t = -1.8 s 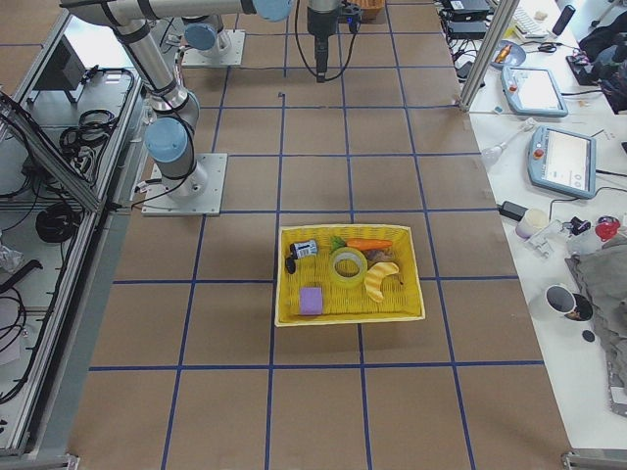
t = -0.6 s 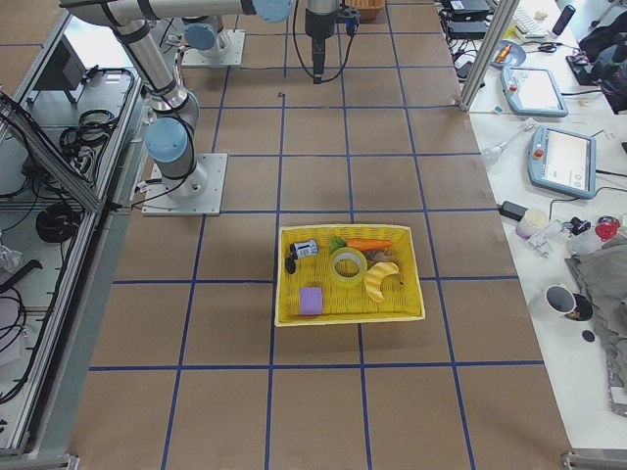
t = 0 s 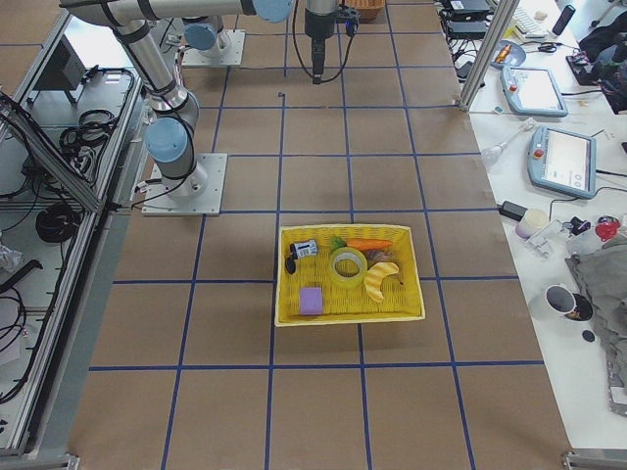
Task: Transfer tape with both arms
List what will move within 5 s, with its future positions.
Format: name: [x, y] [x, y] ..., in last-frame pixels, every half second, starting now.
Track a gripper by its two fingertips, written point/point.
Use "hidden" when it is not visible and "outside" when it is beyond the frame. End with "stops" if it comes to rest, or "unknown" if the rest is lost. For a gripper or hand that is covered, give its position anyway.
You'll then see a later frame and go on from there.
robot's right gripper: [316, 66]/[317, 84] [317, 66]/[317, 84] [316, 66]/[317, 84] [316, 66]/[317, 84] [317, 66]/[317, 84] [332, 82]/[327, 102] [356, 158]/[346, 182] [360, 215]/[349, 240] [360, 240]/[348, 263] [362, 250]/[351, 272] [359, 259]/[355, 266]

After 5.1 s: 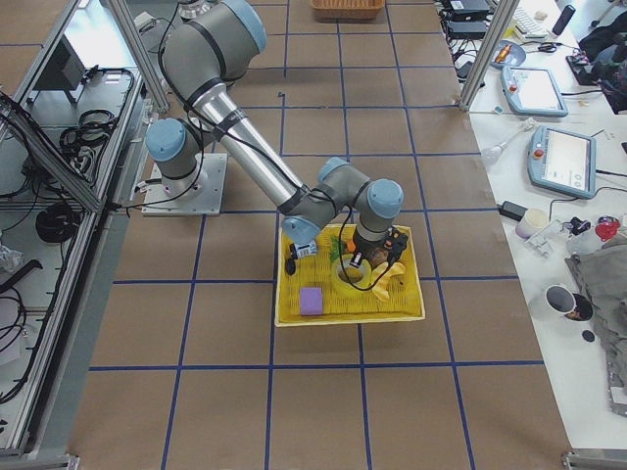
yellow tape roll: [351, 273] [353, 216] [355, 158] [358, 116] [356, 99] [349, 100] stops
robot's left gripper: outside outside outside outside outside outside outside outside [355, 19]/[357, 32] [351, 62]/[353, 75] [350, 76]/[353, 90]
robot's right gripper: [359, 259]/[356, 265] [357, 235]/[354, 241] [365, 153]/[361, 158] [368, 99]/[364, 102] [366, 90]/[362, 92] [360, 93]/[356, 95] [368, 72]/[354, 82] [369, 68]/[356, 83] [343, 60]/[341, 78] [334, 66]/[334, 83] [336, 68]/[338, 87]

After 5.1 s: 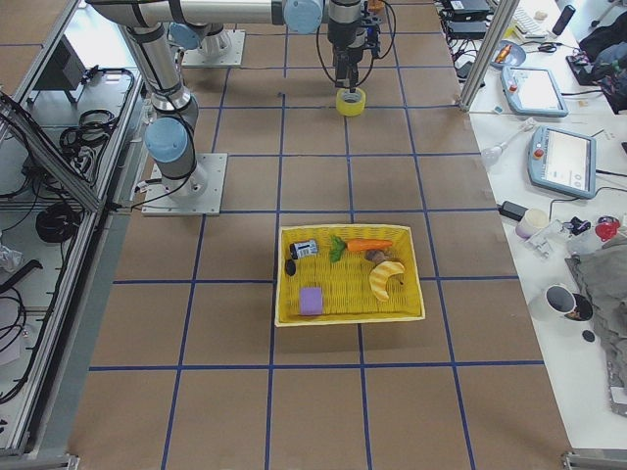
robot's left gripper: [350, 78]/[353, 92] [350, 88]/[351, 93] [358, 55]/[359, 58] outside/[357, 3] outside outside outside outside outside outside outside

